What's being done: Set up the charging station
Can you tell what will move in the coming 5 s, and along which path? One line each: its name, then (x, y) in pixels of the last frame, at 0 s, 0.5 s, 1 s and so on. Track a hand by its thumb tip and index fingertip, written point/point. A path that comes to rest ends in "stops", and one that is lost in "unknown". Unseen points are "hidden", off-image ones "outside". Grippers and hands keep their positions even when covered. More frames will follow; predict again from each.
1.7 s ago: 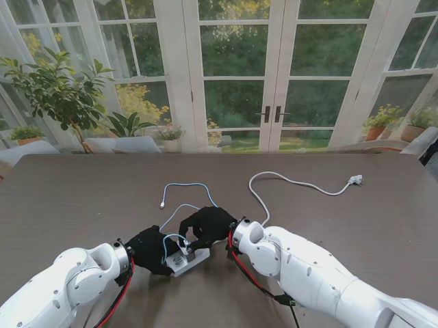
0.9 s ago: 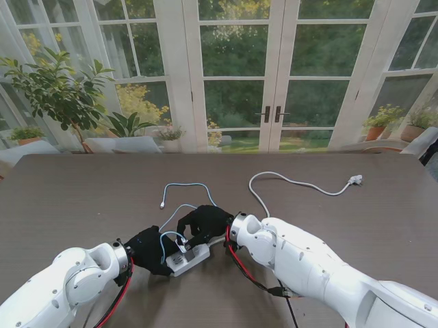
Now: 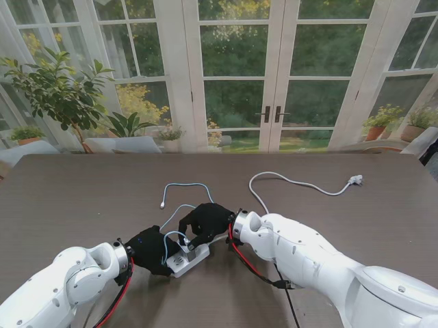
right hand: (190, 247)/(182, 241) (192, 249)/(184, 243) (202, 257)/(184, 242) (204, 256)/(188, 236) (210, 257)/(200, 227) (214, 247)/(207, 231) (218, 249)/(203, 241) (216, 255)/(198, 248) (216, 258)/(197, 249) stops

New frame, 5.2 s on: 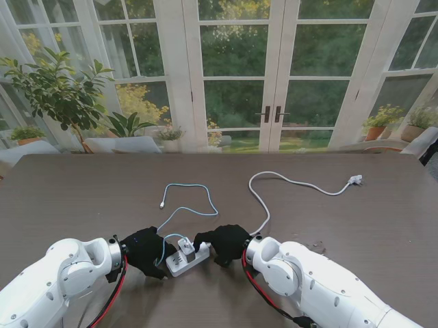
left hand: (167, 278)/(176, 251) (168, 279)/(176, 251) (168, 280)/(176, 251) (168, 282)/(176, 251) (168, 282)/(176, 251) (167, 280)/(176, 251) (168, 279)/(176, 250) (173, 273)/(179, 246) (176, 277)/(181, 242) (173, 277)/(176, 244) (162, 280)/(166, 247)

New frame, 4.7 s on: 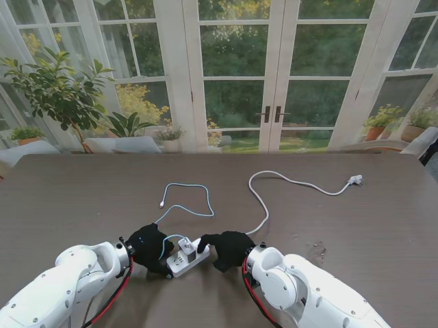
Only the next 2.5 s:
left hand: (170, 277)/(173, 246) (155, 282)/(159, 248) (149, 285)/(157, 248) (146, 275)/(155, 238) (143, 266)/(151, 232) (142, 262)/(151, 230)
right hand: (214, 264)/(199, 252) (215, 260)/(207, 248) (214, 255)/(210, 243) (215, 244)/(214, 233) (224, 224)/(224, 215) (238, 217)/(238, 208)

